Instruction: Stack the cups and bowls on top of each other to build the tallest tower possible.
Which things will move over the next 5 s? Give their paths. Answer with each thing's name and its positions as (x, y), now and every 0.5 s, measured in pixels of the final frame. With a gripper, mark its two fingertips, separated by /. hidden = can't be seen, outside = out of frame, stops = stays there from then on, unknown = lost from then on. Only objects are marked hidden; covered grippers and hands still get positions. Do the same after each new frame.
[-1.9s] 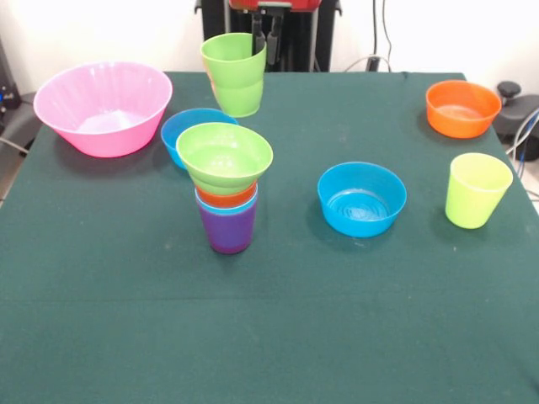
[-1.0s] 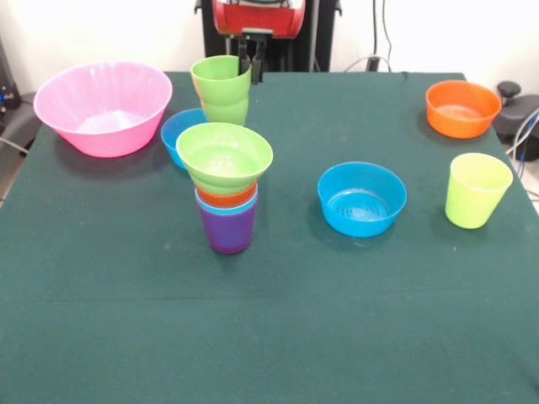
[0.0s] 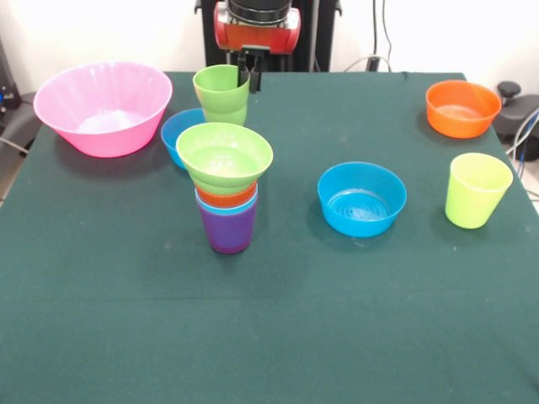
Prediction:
green ridged cup: (222, 98) (217, 86) (215, 66) (213, 64) (211, 77) (223, 93) (238, 101) (240, 108) (233, 118) (222, 124) (208, 127)
gripper: (251, 90)/(251, 90) (247, 77)/(247, 77) (246, 56)/(246, 56) (244, 51)/(244, 51) (241, 69)/(241, 69) (259, 85)/(259, 85) (274, 95)/(274, 95) (275, 101)/(275, 101) (271, 110)/(271, 110) (258, 118)/(258, 118) (243, 120)/(243, 120)

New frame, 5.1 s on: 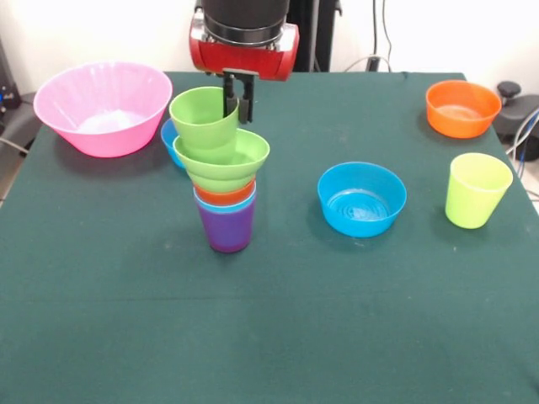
green ridged cup: (205, 128) (208, 141) (213, 144) (219, 144) (221, 144) (219, 144) (220, 143) stops
green bowl: (221, 157) (209, 157) (214, 160) (220, 159) stops
gripper: (241, 120)/(241, 120) (242, 136)/(242, 136) (246, 139)/(246, 139) (253, 140)/(253, 140) (256, 140)/(256, 140) (254, 141)/(254, 141) (256, 139)/(256, 139) stops

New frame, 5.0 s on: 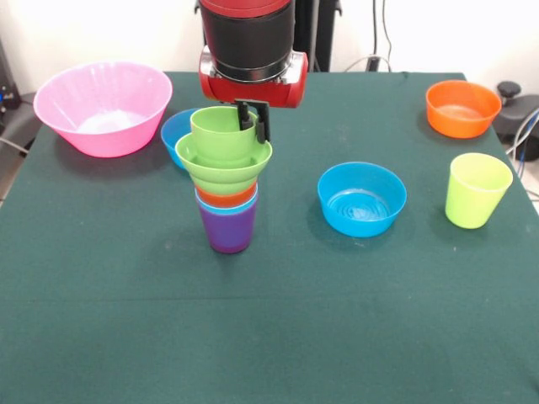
green ridged cup: (224, 144) (224, 144) (224, 144) (226, 144) (234, 138) (233, 139) (232, 141) (232, 136) (230, 138) (228, 142) (228, 142)
gripper: (258, 141)/(258, 141) (259, 141)/(259, 141) (259, 141)/(259, 141) (279, 149)/(245, 145) (283, 155)/(250, 152) (284, 156)/(251, 153) (282, 160)/(249, 157) (282, 146)/(249, 143) (280, 129)/(246, 126) (272, 114)/(236, 110) (270, 115)/(236, 112)

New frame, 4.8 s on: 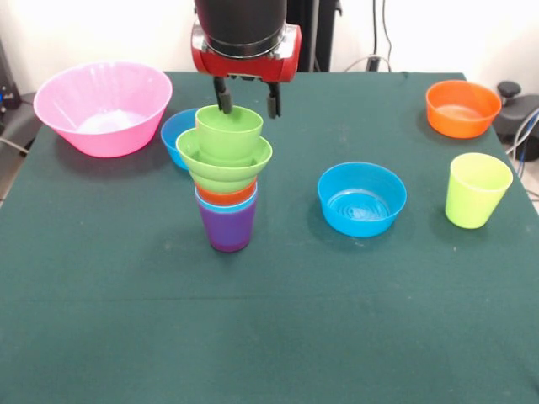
gripper: (270, 115)/(235, 111) (269, 113)/(235, 110) (262, 115)/(226, 111) (259, 121)/(221, 116) (275, 124)/(235, 119) (277, 142)/(239, 138) (274, 157)/(236, 152) (278, 154)/(238, 149) (280, 155)/(241, 151) (284, 161)/(245, 157) (286, 169)/(248, 166)

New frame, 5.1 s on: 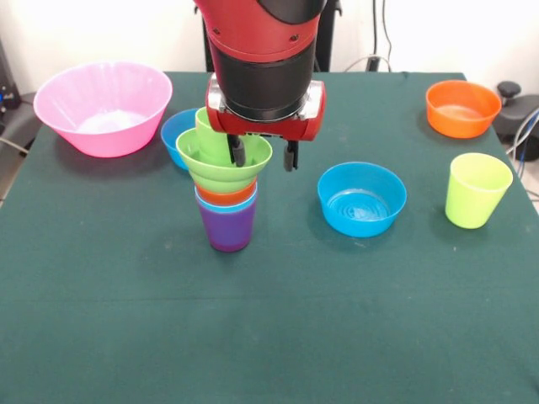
gripper: (286, 168)/(248, 164) (290, 152)/(253, 149) (289, 154)/(252, 151) (285, 164)/(247, 160) (284, 166)/(247, 163) (276, 173)/(239, 170) (276, 175)/(240, 172) (277, 176)/(240, 172) (277, 181)/(240, 177) stops

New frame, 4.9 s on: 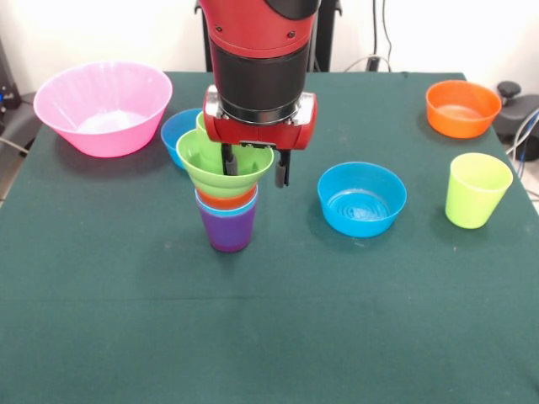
gripper: (277, 185)/(241, 181) (279, 182)/(242, 178) (279, 172)/(242, 168) (280, 161)/(244, 157) (281, 152)/(244, 148) (281, 153)/(241, 148) (284, 162)/(240, 157) (312, 151)/(268, 147) (369, 134)/(323, 132) (423, 107)/(379, 106) (433, 128)/(394, 125)

